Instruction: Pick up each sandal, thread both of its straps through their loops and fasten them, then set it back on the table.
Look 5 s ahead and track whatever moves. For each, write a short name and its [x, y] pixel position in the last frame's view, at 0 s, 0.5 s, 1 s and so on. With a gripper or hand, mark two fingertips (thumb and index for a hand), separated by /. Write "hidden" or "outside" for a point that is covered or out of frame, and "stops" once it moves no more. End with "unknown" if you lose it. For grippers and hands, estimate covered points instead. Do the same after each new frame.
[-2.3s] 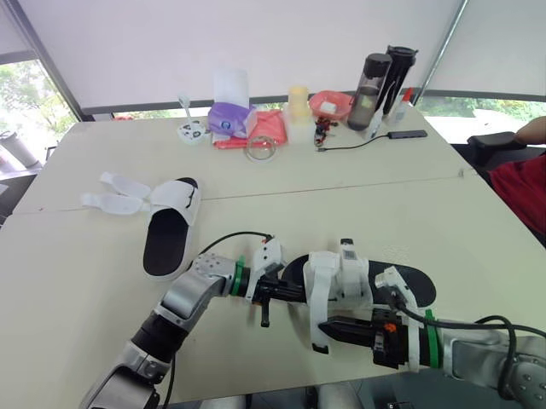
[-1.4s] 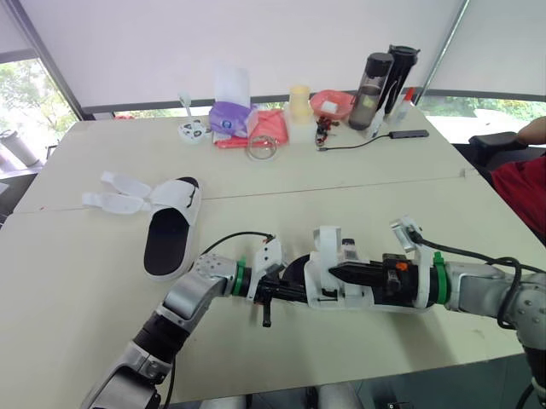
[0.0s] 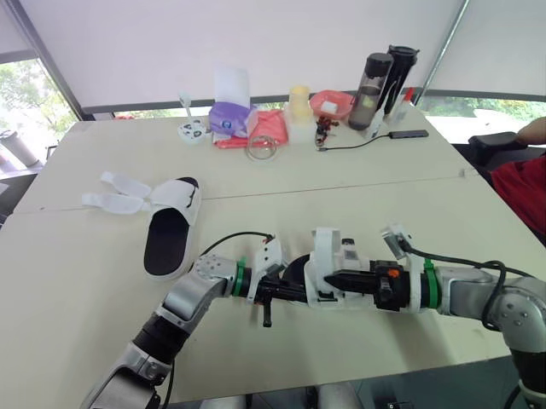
white and black sandal: [355, 279] [355, 279] [356, 280] [360, 283] [362, 285] [361, 285] [361, 287] [360, 289] [363, 292] stops
right gripper: [323, 279]/[328, 276] [325, 278]/[329, 275] [327, 284]/[331, 281] [328, 290]/[332, 287] [326, 294]/[330, 291] [323, 295]/[328, 291] [323, 293]/[328, 290] [325, 294]/[328, 291] [327, 309]/[333, 292] [332, 336]/[341, 301] [336, 355]/[344, 325]

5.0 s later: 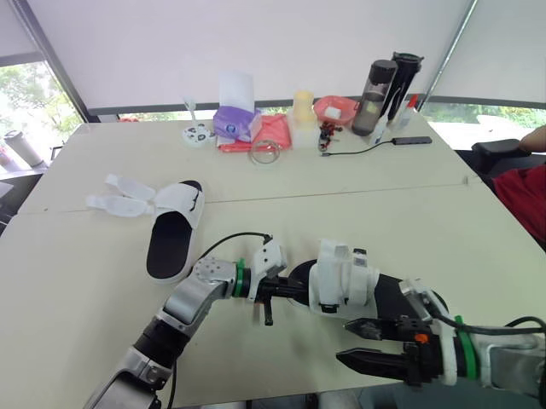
white and black sandal: [366, 291] [365, 291] [357, 272] [357, 269] [358, 273] [361, 279] [363, 282] [363, 283] [363, 283] [362, 281] [361, 276]
right gripper: [336, 355]/[344, 325] [316, 337]/[333, 314] [313, 309]/[329, 297] [325, 299]/[331, 295] [330, 319]/[333, 316] [335, 361]/[339, 358] [344, 370]/[349, 365] [347, 341]/[355, 328] [336, 343]/[347, 326] [331, 337]/[335, 334] [329, 295]/[334, 293]

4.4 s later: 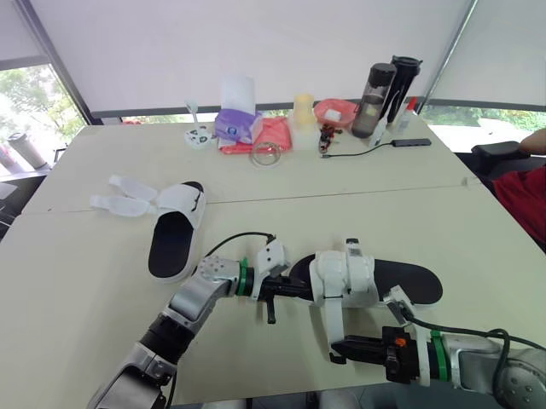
white and black sandal: [363, 282] [362, 277] [360, 272] [360, 270] stops
right gripper: [331, 345]/[335, 343] [330, 303]/[334, 301] [328, 261]/[332, 259] [325, 259]/[334, 244] [320, 282]/[331, 253] [321, 271]/[327, 262] [322, 266]/[327, 262] [322, 265]/[326, 261] [320, 256]/[325, 251] [313, 249]/[324, 234] [308, 249]/[321, 232]

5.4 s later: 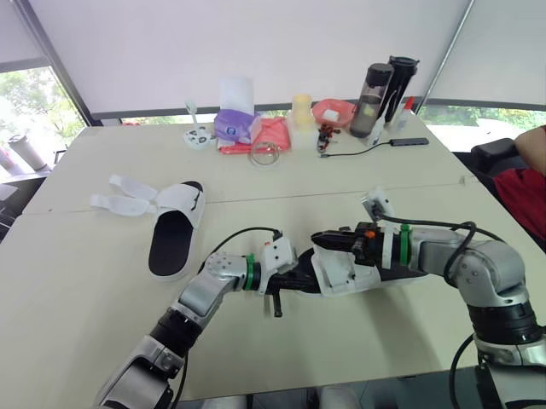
white and black sandal: [361, 266] [363, 266] [359, 264] [359, 263] [361, 264] [360, 265] [359, 264] [358, 263] [357, 262] [378, 216] [399, 215]
white and black sandal: [172, 227] [172, 227] [171, 227] [170, 227] [170, 227] [168, 227] [166, 226] [165, 226] [165, 226] [163, 226] [159, 229]
left gripper: [328, 284]/[328, 287] [328, 284]/[328, 287] [327, 282]/[327, 285] [327, 281]/[327, 284] [327, 282]/[327, 285] [320, 282]/[320, 286] [305, 280]/[305, 284] [289, 278]/[289, 282] [286, 278]/[286, 281] [285, 278]/[285, 282] [290, 274]/[290, 278]
right gripper: [311, 238]/[315, 235] [316, 232]/[319, 229] [314, 234]/[317, 232] [311, 237]/[322, 228] [319, 235]/[338, 216] [333, 231]/[349, 218] [336, 239]/[347, 232] [338, 246]/[345, 247] [337, 250]/[343, 252] [363, 194]/[365, 198] [390, 178]/[390, 184]

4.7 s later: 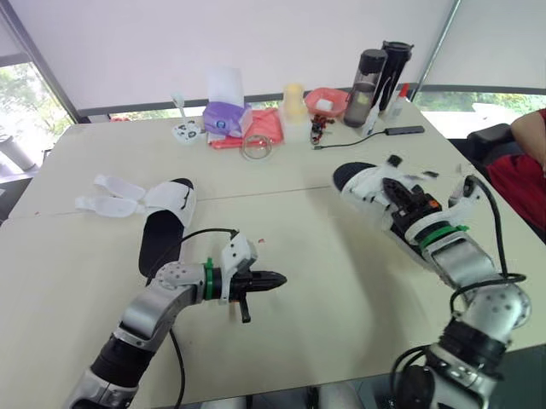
white and black sandal: [392, 207] [403, 220] [411, 228] [411, 229] [414, 230] [421, 232] stops
white and black sandal: [163, 226] [157, 231] [153, 233] [151, 232] [152, 229] [158, 226] [158, 225] [181, 215] [212, 223] [239, 248] [250, 258]
left gripper: [287, 277]/[287, 280] [292, 273]/[292, 276] [287, 271]/[287, 275] [239, 247]/[244, 249] [172, 202]/[183, 210] [146, 190]/[153, 209] [159, 187]/[162, 203] [191, 183]/[190, 191] [228, 201]/[225, 205] [258, 239]/[254, 241] [271, 250]/[264, 253]
right gripper: [383, 178]/[384, 183] [394, 178]/[395, 185] [392, 194]/[393, 202] [352, 247]/[359, 240] [298, 278]/[314, 252] [268, 259]/[290, 233] [270, 257]/[293, 233] [279, 255]/[303, 232] [292, 255]/[316, 233] [306, 255]/[330, 233] [311, 258]/[335, 236]
human hand: outside outside [543, 155]/[544, 167] [541, 158]/[544, 171] [541, 164]/[544, 177] stops

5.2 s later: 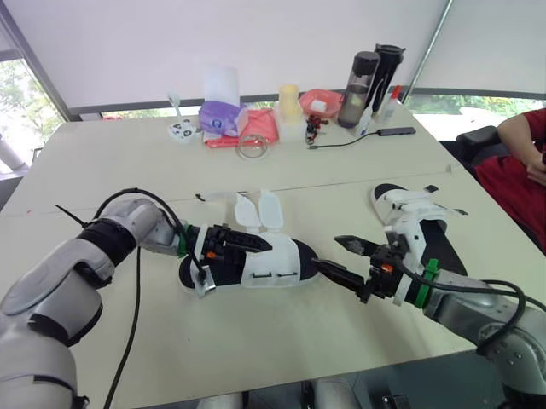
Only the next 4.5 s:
white and black sandal: [420, 231] [414, 230] [409, 229] [409, 229] [409, 229] [409, 229] [408, 229] [408, 228] [406, 227] [404, 226]
white and black sandal: [251, 259] [249, 243] [247, 231] [248, 231] [248, 231] [248, 231] [249, 237] [250, 249] [246, 253] [241, 255]
left gripper: [272, 247]/[263, 251] [252, 232]/[255, 237] [235, 220]/[247, 225] [235, 222]/[241, 226] [240, 230]/[254, 233] [251, 229]/[264, 227] [254, 231]/[260, 229] [256, 238]/[261, 236] [248, 242]/[256, 243] [237, 245]/[249, 250]
right gripper: [311, 260]/[334, 238] [307, 222]/[326, 210] [305, 191]/[318, 187] [301, 180]/[306, 181] [279, 169]/[284, 169] [285, 172]/[291, 172] [292, 168]/[297, 169] [293, 170]/[298, 171] [284, 173]/[294, 179] [271, 176]/[288, 189]
human hand: [543, 167]/[544, 179] [539, 164]/[544, 177] [536, 161]/[544, 176] [535, 162]/[544, 176] [537, 163]/[544, 176] [537, 162]/[544, 176] [535, 160]/[544, 173] [536, 160]/[544, 174] [533, 159]/[544, 173] [530, 157]/[543, 172]

